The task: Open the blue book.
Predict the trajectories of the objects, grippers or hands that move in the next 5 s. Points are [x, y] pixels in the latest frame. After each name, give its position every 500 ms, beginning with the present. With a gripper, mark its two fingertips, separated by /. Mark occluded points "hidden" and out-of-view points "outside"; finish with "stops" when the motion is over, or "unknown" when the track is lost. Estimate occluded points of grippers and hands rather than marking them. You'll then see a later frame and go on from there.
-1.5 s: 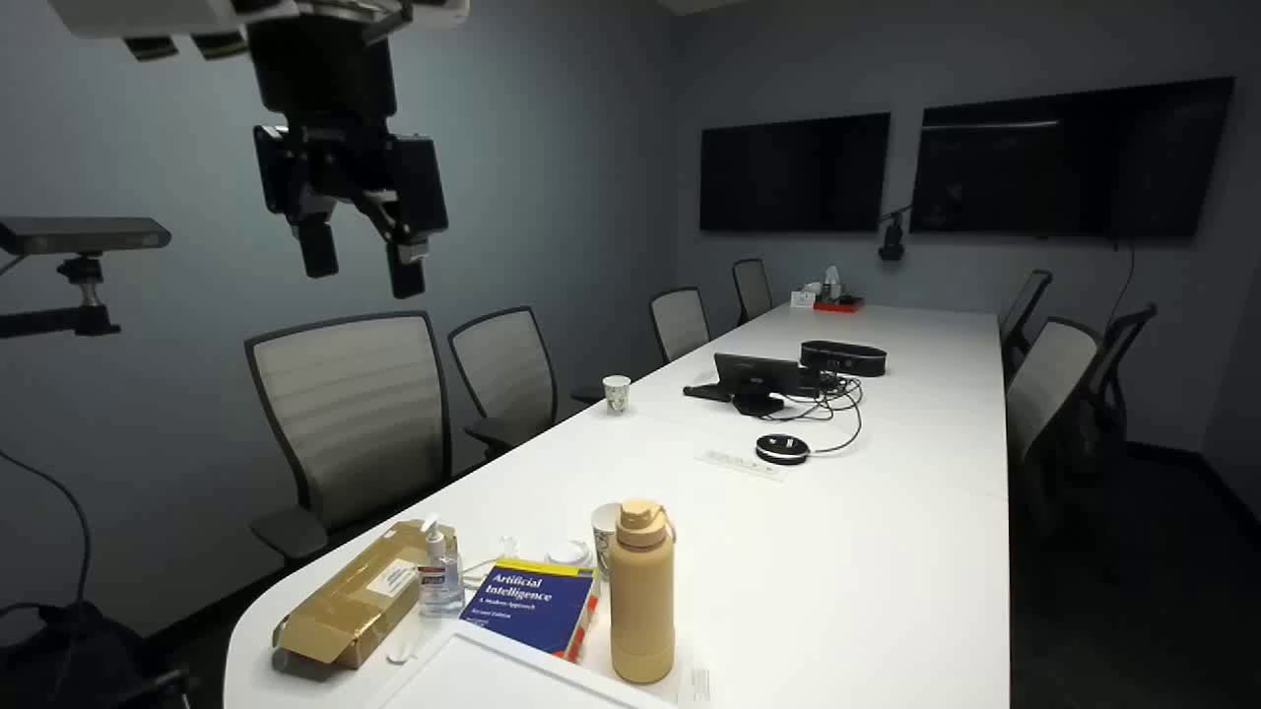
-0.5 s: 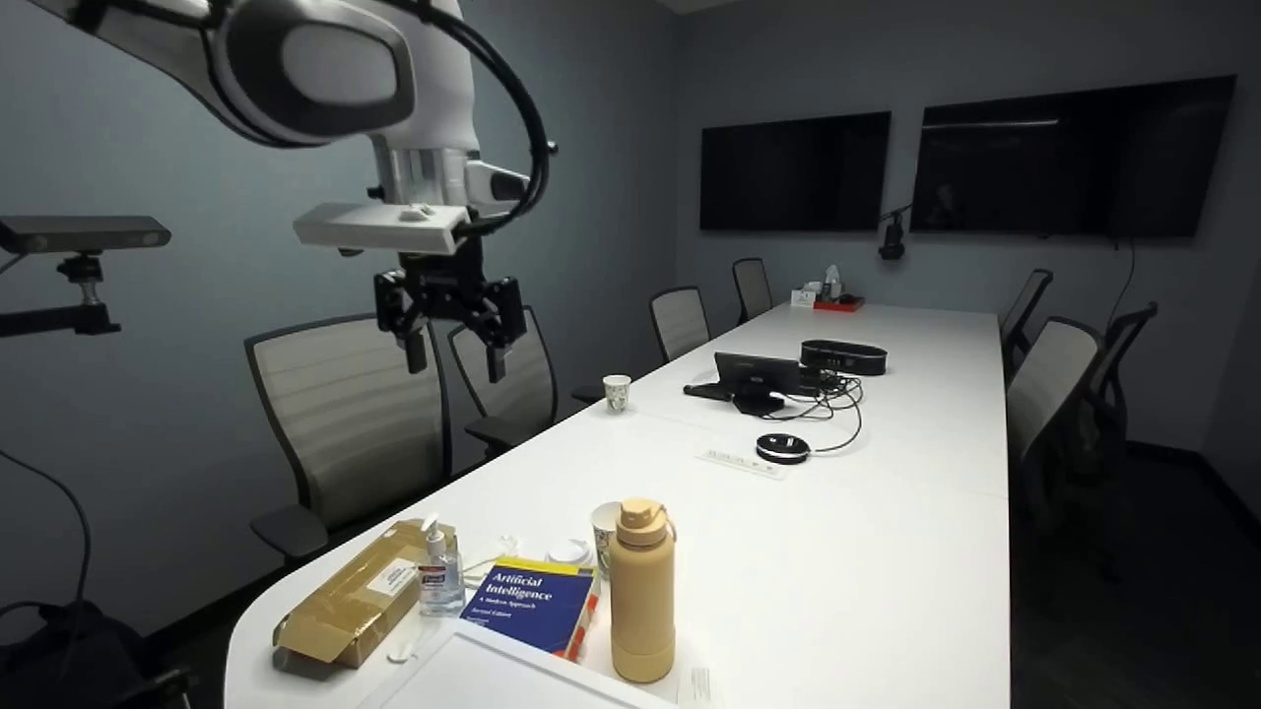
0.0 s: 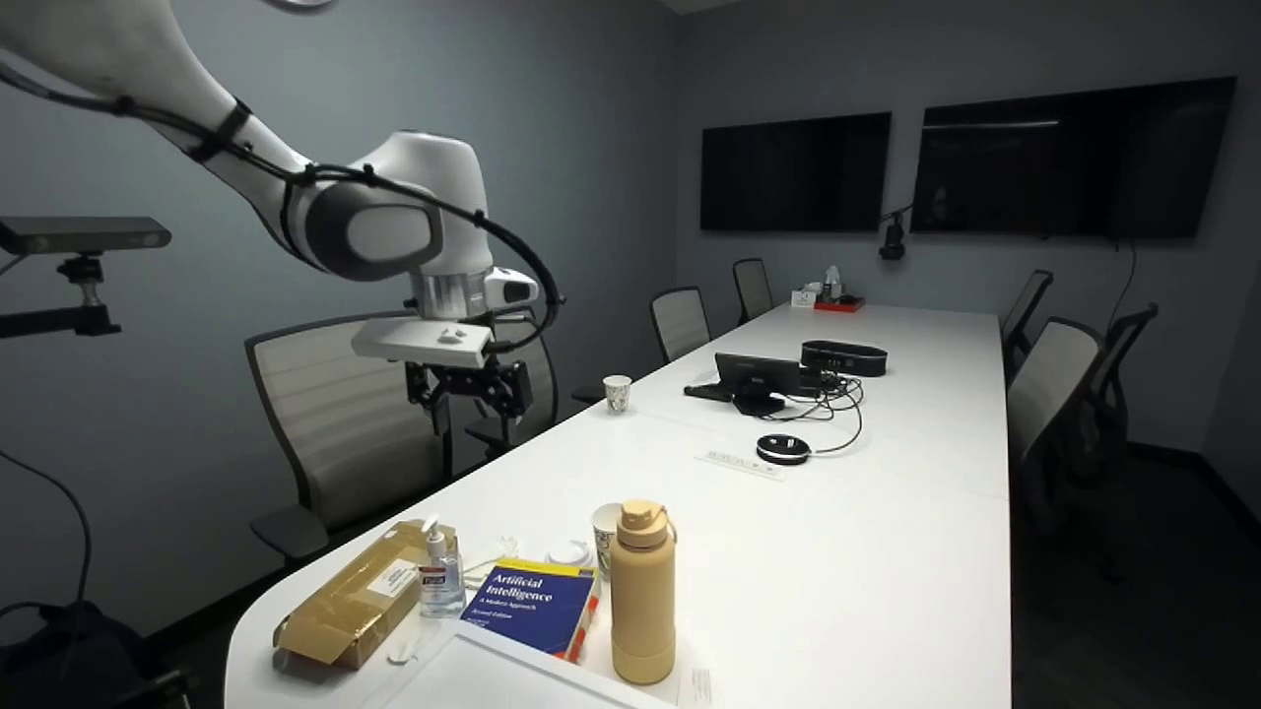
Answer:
gripper: [509, 438]/[446, 432] [513, 494]/[452, 480] [514, 501]/[453, 486] [533, 533]/[475, 515] [554, 574]/[498, 554] [565, 599]/[510, 583] [568, 613]/[514, 600] [577, 614]/[523, 603] [586, 613]/[533, 604] [590, 614]/[537, 605] [585, 606]/[533, 594]

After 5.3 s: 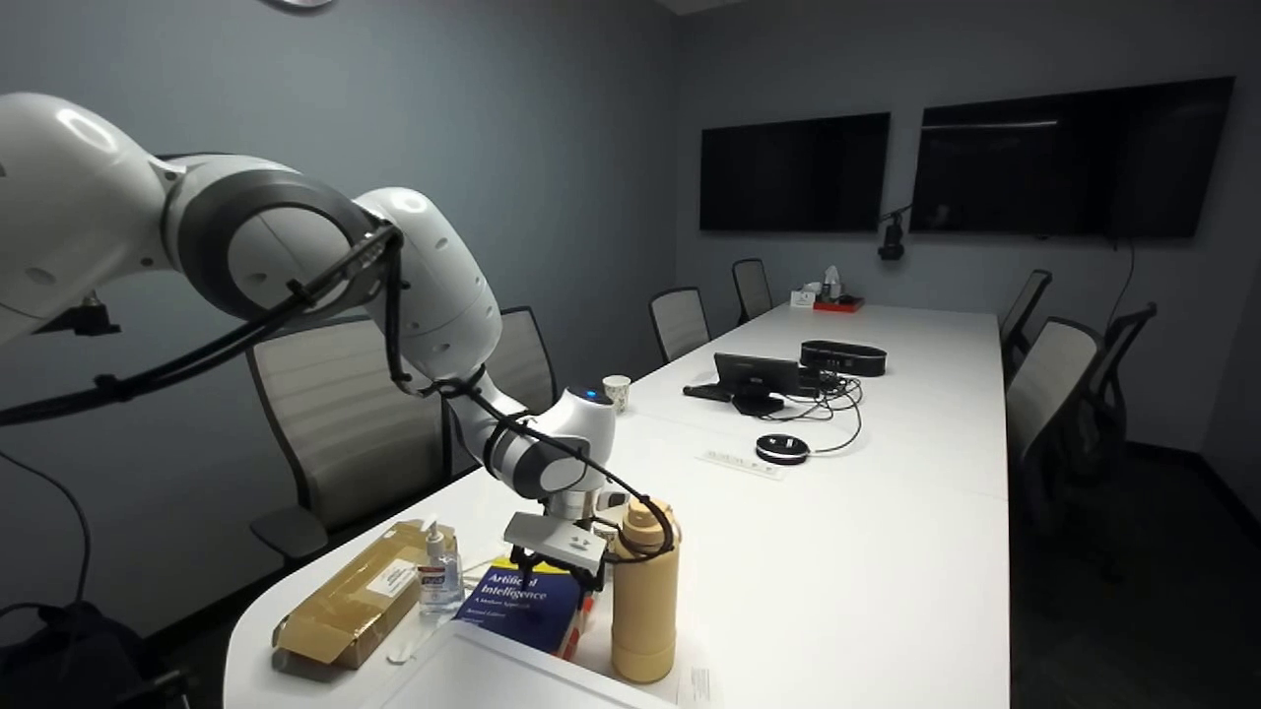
blue book: [526, 609] [524, 609] [524, 607] [522, 605] [520, 601] [512, 596] [502, 590] [493, 584] [486, 583] stops
gripper: [579, 605]/[528, 589] [574, 599]/[524, 579] [561, 587]/[513, 563] [545, 580]/[499, 553] [530, 567]/[484, 538] [508, 551]/[464, 519] [487, 535]/[446, 499] [473, 527]/[433, 492] [461, 528]/[422, 494] stops

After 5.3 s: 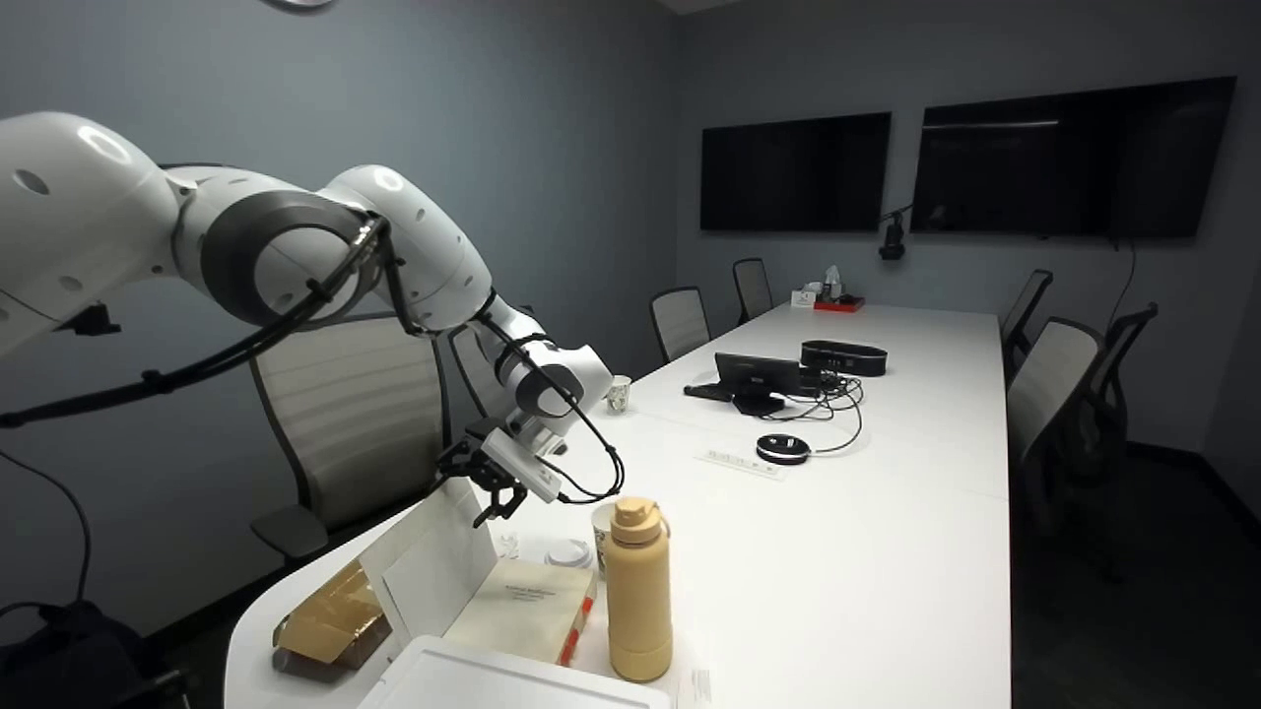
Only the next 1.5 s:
blue book: [483, 585] [510, 598] [516, 609] [516, 613]
gripper: [473, 525]/[432, 494] [509, 502]/[463, 481] [544, 479]/[494, 468] [553, 475]/[501, 470]

